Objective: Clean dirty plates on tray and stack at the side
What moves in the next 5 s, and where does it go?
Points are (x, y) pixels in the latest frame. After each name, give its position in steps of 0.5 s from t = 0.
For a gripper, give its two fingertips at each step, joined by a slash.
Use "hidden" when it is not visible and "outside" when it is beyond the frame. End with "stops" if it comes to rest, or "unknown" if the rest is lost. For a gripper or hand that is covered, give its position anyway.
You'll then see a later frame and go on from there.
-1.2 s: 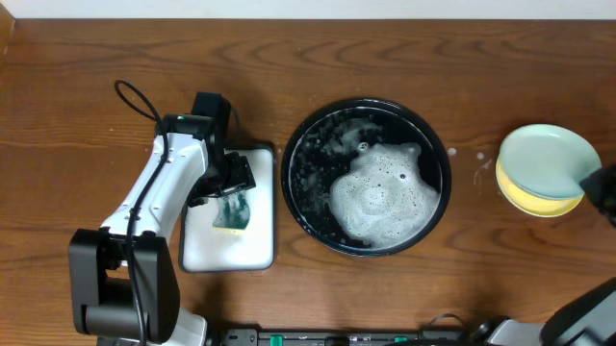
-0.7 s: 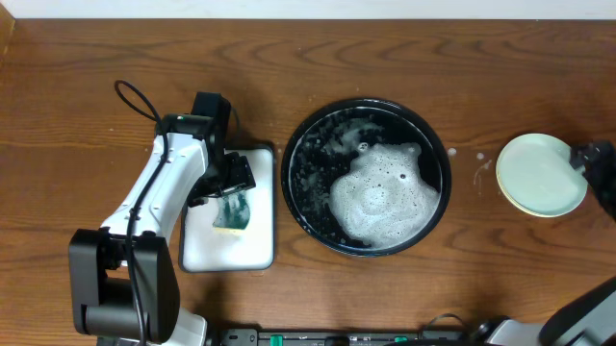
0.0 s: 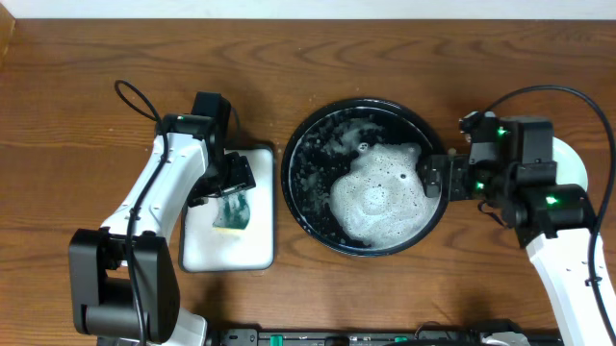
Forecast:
robot's left gripper: (208, 200)/(245, 188) (208, 200)/(245, 188) (208, 200)/(245, 188) (208, 200)/(245, 188) (208, 200)/(245, 188) (208, 200)/(245, 188) (208, 200)/(245, 188) (221, 176)/(261, 168) (165, 173)/(206, 162) (167, 192)/(207, 186) (177, 199)/(215, 192)
robot's right gripper: (419, 166)/(465, 164) (420, 165)/(468, 163) (420, 166)/(468, 164) (439, 197)/(491, 191) (444, 198)/(498, 190) (437, 201)/(488, 194) stops

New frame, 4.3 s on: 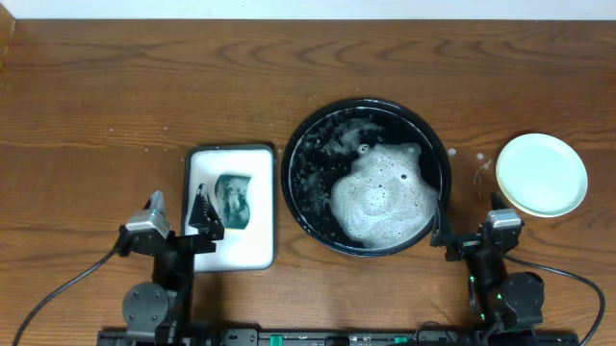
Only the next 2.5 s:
robot's left gripper: (160, 192)/(201, 185) (174, 195)/(213, 189) (178, 200)/(216, 194) stops

